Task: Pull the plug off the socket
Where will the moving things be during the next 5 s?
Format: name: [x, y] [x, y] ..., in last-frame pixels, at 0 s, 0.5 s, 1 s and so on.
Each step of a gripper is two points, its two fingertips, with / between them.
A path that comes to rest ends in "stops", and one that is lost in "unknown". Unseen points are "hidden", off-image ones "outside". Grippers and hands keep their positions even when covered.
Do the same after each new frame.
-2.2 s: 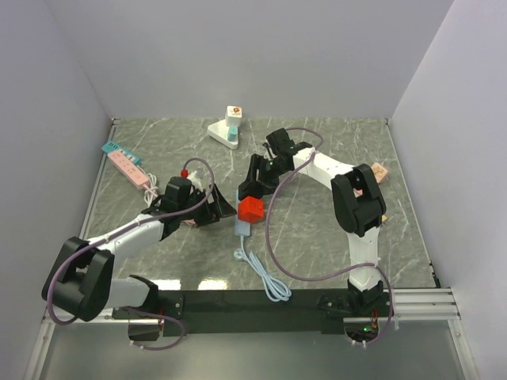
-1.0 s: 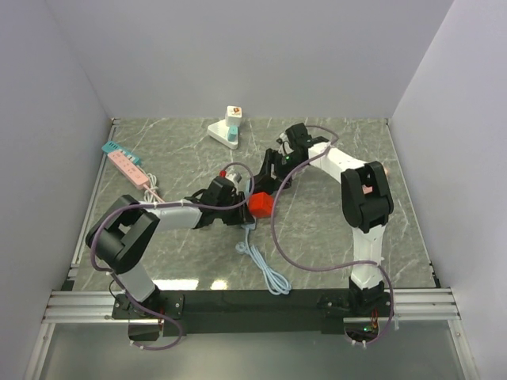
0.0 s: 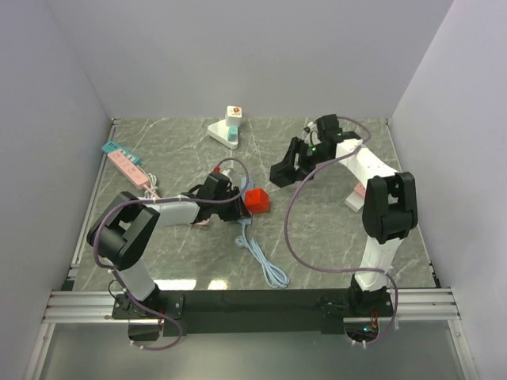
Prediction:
black cube plug: [282, 175] [328, 166] [353, 172] [342, 182] [339, 184] [339, 184] hidden [339, 184] hidden [339, 184] [339, 184]
red cube plug: [257, 200] [253, 200] [250, 199] [250, 199] [251, 197] [252, 195] [254, 190] [259, 181] [255, 193] [291, 169] [331, 162]
light blue power strip: [246, 201] [242, 199] [238, 198] [238, 198] [240, 197] [242, 195] [243, 190] [248, 181] [246, 191] [224, 189] [165, 167]
robot's left gripper: [244, 217]/[249, 216] [240, 215]/[246, 214] [236, 215]/[242, 213] [236, 215]/[242, 213] [240, 212]/[245, 210] [242, 211]/[248, 210] [240, 211]/[246, 210] [244, 197]/[249, 196] [240, 209]/[245, 207] [222, 204]/[227, 202] [162, 163]/[168, 159]
robot's right gripper: [276, 172]/[288, 180] [313, 167]/[327, 177] [348, 168]/[362, 178] [339, 148]/[359, 163] [264, 188]/[281, 197] [246, 189]/[262, 197] [243, 192]/[255, 198] [254, 178]/[264, 186] [249, 190]/[260, 199] [286, 162]/[297, 171] [334, 144]/[347, 156]

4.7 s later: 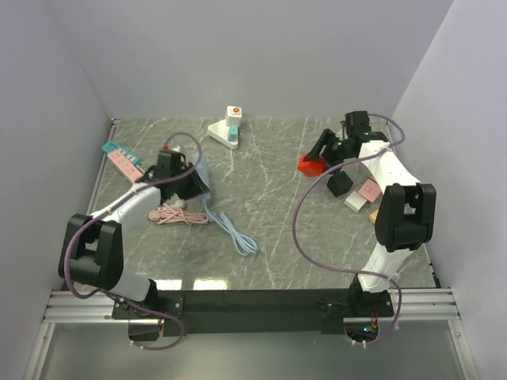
red cube plug: [311, 165] [348, 159] [359, 165] [356, 169] [355, 171] [355, 171] [355, 171] [355, 171] hidden [355, 171] [355, 171]
light blue power strip: [202, 175] [132, 160] stops
white triangular socket: [224, 133] [224, 133] [224, 133] [224, 133] [224, 133] [224, 133] [226, 131] [229, 134] [233, 158] [236, 177] [238, 187]
small teal plug: [233, 133] [233, 133] [233, 133] [233, 133] [233, 133] [233, 133] [234, 131] [238, 134] [243, 159] [247, 179] [249, 190]
white cube plug: [234, 116] [234, 116] [234, 116] [234, 116] [234, 116] [234, 116] [235, 113] [239, 117] [246, 145] [248, 161] [249, 170]
pink power strip: [128, 169] [128, 170] [119, 182] stops
robot's left gripper: [201, 192]/[207, 189] [139, 170]/[145, 167] [136, 179]/[147, 172] [141, 166]/[161, 151] [198, 155]/[212, 138] [214, 155]/[223, 135] [222, 140]/[228, 123] [226, 139]/[228, 133] [228, 163]/[233, 159] [231, 187]/[237, 184] [232, 188]/[239, 186]
robot's right gripper: [305, 160]/[317, 170] [344, 154]/[356, 165] [354, 161]/[366, 173] [355, 154]/[372, 171] [316, 154]/[336, 168] [310, 165]/[330, 180] [307, 169]/[327, 183] [305, 170]/[324, 183] [284, 175]/[301, 185] [258, 188]/[273, 199] [248, 191]/[261, 201]

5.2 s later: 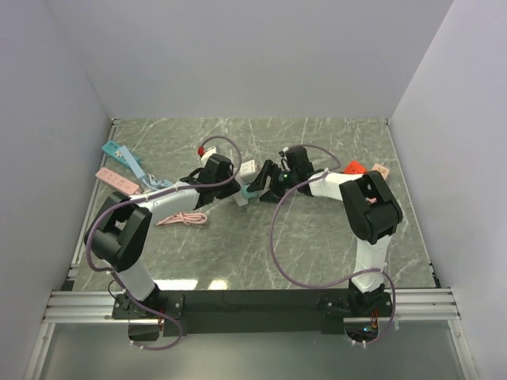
white triangular socket: [238, 188] [239, 189] [238, 189] [237, 191] [240, 190] [238, 188] [239, 189] [243, 193] [245, 195] [248, 199] [249, 199]
small teal plug: [250, 191] [250, 192] [250, 192] [250, 193] [253, 192] [292, 171] [337, 150] [337, 166] [337, 167] [337, 167] hidden
white cube plug: [250, 171] [250, 172] [249, 172] [248, 173] [251, 173] [247, 171] [248, 172] [254, 175] [257, 178] [262, 184] [263, 186]
robot's left gripper: [233, 189]/[239, 187] [235, 191]/[241, 188] [225, 197]/[243, 187] [233, 191]/[242, 186] [234, 190]/[242, 186] [233, 191]/[240, 187] [235, 191]/[242, 188] [239, 194]/[246, 191] [240, 196]/[247, 194] [243, 201]/[250, 198] [244, 201]/[251, 198]
robot's right gripper: [247, 190]/[259, 199] [243, 193]/[248, 197] [243, 194]/[248, 198] [241, 194]/[246, 198] [245, 192]/[249, 197] [284, 170]/[288, 174] [333, 144]/[338, 149] [329, 163]/[341, 173] [308, 138]/[325, 152] [268, 170]/[284, 181] [252, 183]/[268, 193]

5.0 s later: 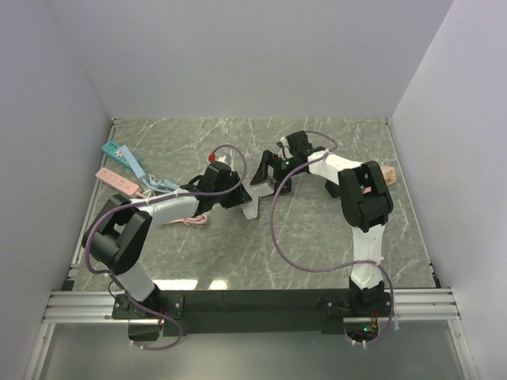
light blue power strip: [132, 163] [132, 163] [132, 163] [132, 163] [132, 163] [132, 163] [132, 164] [130, 166] [128, 169] [126, 173] [125, 175]
white triangular socket: [249, 199] [249, 199] [253, 191] [256, 181] [255, 183] [243, 187] [215, 181] [189, 173] [162, 165] [154, 162] [154, 162]
white cube plug: [263, 186] [262, 186] [270, 178] [273, 168] [273, 171] [280, 161] [304, 135] [327, 140] [350, 146] [356, 152] [355, 151]
pink power strip: [117, 181] [117, 181] [117, 181] [117, 181] [117, 181] [117, 181] [117, 181] [117, 181] [117, 181] [114, 188] [113, 191]
robot's left gripper: [244, 201]/[251, 198] [243, 201]/[250, 199] [247, 191]/[253, 189] [251, 188]/[257, 186] [251, 178]/[257, 176] [247, 189]/[254, 186] [219, 189]/[226, 185] [162, 155]/[168, 150] [152, 164]/[157, 159] [143, 166]/[161, 149] [150, 153]/[167, 137]
robot's right gripper: [252, 183]/[268, 193] [253, 185]/[264, 193] [261, 174]/[271, 182] [263, 171]/[274, 180] [266, 160]/[276, 168] [261, 171]/[274, 179] [288, 139]/[299, 149] [318, 146]/[330, 157] [345, 140]/[355, 153] [347, 149]/[357, 161] [351, 131]/[365, 150]

